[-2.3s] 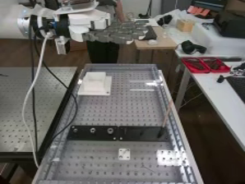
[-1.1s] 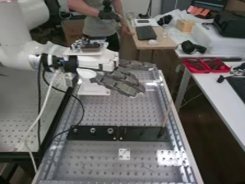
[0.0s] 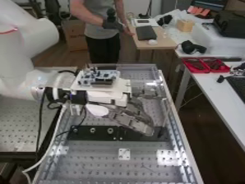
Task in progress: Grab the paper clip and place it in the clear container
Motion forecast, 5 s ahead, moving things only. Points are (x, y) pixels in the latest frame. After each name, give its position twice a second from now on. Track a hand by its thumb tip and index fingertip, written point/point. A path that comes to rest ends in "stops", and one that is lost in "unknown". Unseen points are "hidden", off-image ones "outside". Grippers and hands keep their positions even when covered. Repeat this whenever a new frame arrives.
five-fingered robot hand: (154, 103)/(165, 98) (155, 115)/(167, 112) (155, 121)/(167, 120) (155, 124)/(166, 122) (156, 127)/(165, 125) (157, 129)/(165, 128) (158, 129)/(164, 128) (158, 131)/(163, 131) (158, 133)/(163, 134) (158, 134)/(163, 135) (158, 135)/(163, 136)
human hand in black glove on the left: (122, 25)/(124, 30) (123, 28)/(125, 33) (123, 30)/(125, 35) (123, 32)/(125, 37) (123, 34)/(124, 39) (123, 36)/(124, 41) (123, 38)/(124, 43) (123, 40)/(124, 45) (123, 41)/(124, 47) stops

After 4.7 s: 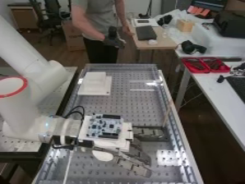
five-fingered robot hand: (158, 135)/(163, 136) (158, 135)/(163, 137) (158, 134)/(163, 136) (158, 128)/(165, 128) (154, 85)/(159, 82) (153, 46)/(159, 38) (156, 36)/(161, 29) (157, 45)/(162, 41) (156, 56)/(162, 51) (155, 66)/(161, 62) (155, 51)/(162, 45)
human hand in black glove on the left: (123, 42)/(123, 47) (123, 42)/(124, 48) (123, 40)/(124, 46) (124, 32)/(126, 37) (124, 15)/(127, 19) (125, 9)/(128, 13) (127, 15)/(130, 18) (128, 20)/(130, 24) (128, 23)/(130, 27) (127, 26)/(129, 29) (124, 14)/(127, 17)
bare human hand on the right: (124, 33)/(133, 36) (123, 32)/(133, 35) (123, 32)/(133, 35) (124, 32)/(133, 36) (124, 33)/(133, 35) outside outside outside outside (123, 32)/(134, 35) (133, 32)/(143, 33)

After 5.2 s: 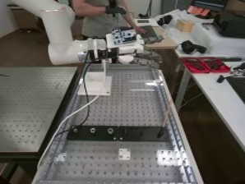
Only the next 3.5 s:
five-fingered robot hand: (155, 46)/(163, 38) (150, 41)/(155, 29) (143, 39)/(149, 30) (141, 37)/(147, 31) (140, 35)/(146, 29) (140, 33)/(145, 27) (139, 32)/(144, 27) (138, 31)/(143, 28)

